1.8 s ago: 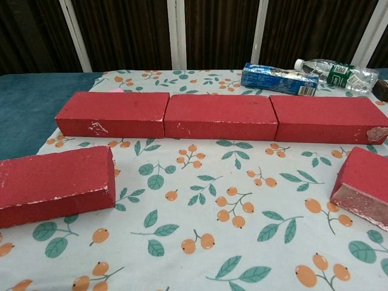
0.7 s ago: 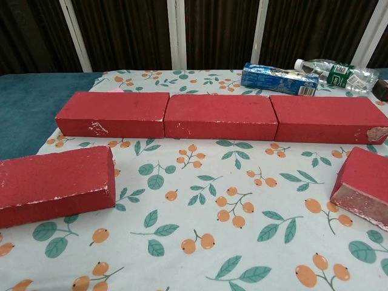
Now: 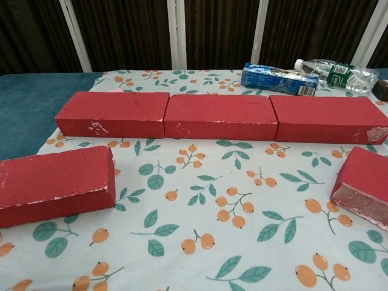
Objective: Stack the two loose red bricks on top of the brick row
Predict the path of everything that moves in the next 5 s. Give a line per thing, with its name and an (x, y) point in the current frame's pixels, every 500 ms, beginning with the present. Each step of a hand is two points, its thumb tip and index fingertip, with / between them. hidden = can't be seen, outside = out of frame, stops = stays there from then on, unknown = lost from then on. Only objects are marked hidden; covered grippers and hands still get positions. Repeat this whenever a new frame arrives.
red brick with chipped side: (370, 186) (370, 186) (370, 186) (370, 186) (370, 185) (370, 184) (369, 182) (368, 162) (360, 120) (343, 79) (308, 77)
right robot hand: outside outside outside outside outside outside outside outside outside (342, 111)/(338, 46) (296, 102)/(278, 49)

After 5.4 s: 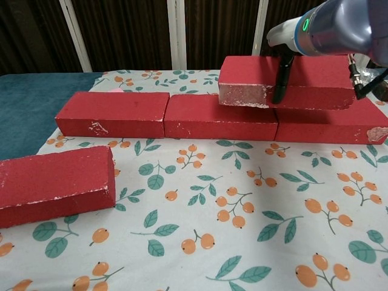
red brick with chipped side: (286, 82) (275, 85) (270, 90) (270, 95) (269, 99) stops
right robot hand: (275, 102)/(262, 58) (266, 105)/(250, 63) (262, 109)/(246, 68) (261, 112)/(244, 72) (261, 116)/(244, 76) (261, 118)/(244, 77) (263, 119)/(244, 77) (264, 120)/(244, 77) (262, 112)/(243, 69) (273, 94)/(252, 48) (286, 83)/(261, 32)

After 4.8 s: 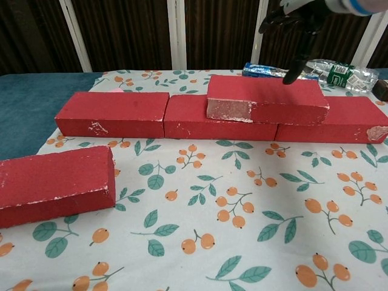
red brick with worn edges: (52, 186) (52, 186) (52, 186) (52, 186) (52, 186) (52, 186) (52, 186) (52, 186) (52, 182) (53, 179) (50, 169)
left robot hand: outside outside outside outside outside (0, 193)/(27, 130) (5, 207)/(43, 142) (13, 212)/(52, 150) (21, 209)/(58, 149) (26, 208)/(61, 148) (23, 198)/(56, 139)

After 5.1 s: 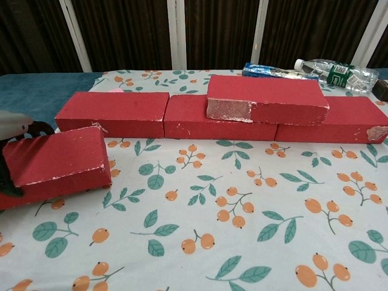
red brick with worn edges: (48, 165) (66, 125) (90, 79) (114, 71) (121, 81) (128, 85) (137, 90) (144, 94) (149, 95) (154, 96) (154, 97)
left robot hand: (21, 194)/(53, 136) (51, 149)/(82, 92) (77, 94)/(115, 51) (104, 82)/(137, 48) (111, 92)/(146, 58) (119, 96)/(152, 63) (127, 101)/(159, 68) (135, 105)/(165, 72) (140, 106)/(169, 73) (145, 107)/(174, 74) (145, 108)/(174, 74)

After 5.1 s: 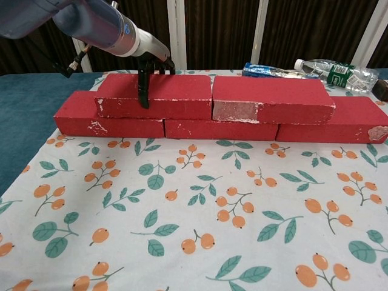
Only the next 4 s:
left robot hand: (145, 108)/(174, 75) (145, 108)/(174, 75) (142, 109)/(171, 75) (143, 106)/(171, 73) (144, 105)/(172, 72) (137, 89)/(166, 53) (104, 77)/(133, 38) (0, 91)/(25, 56) outside

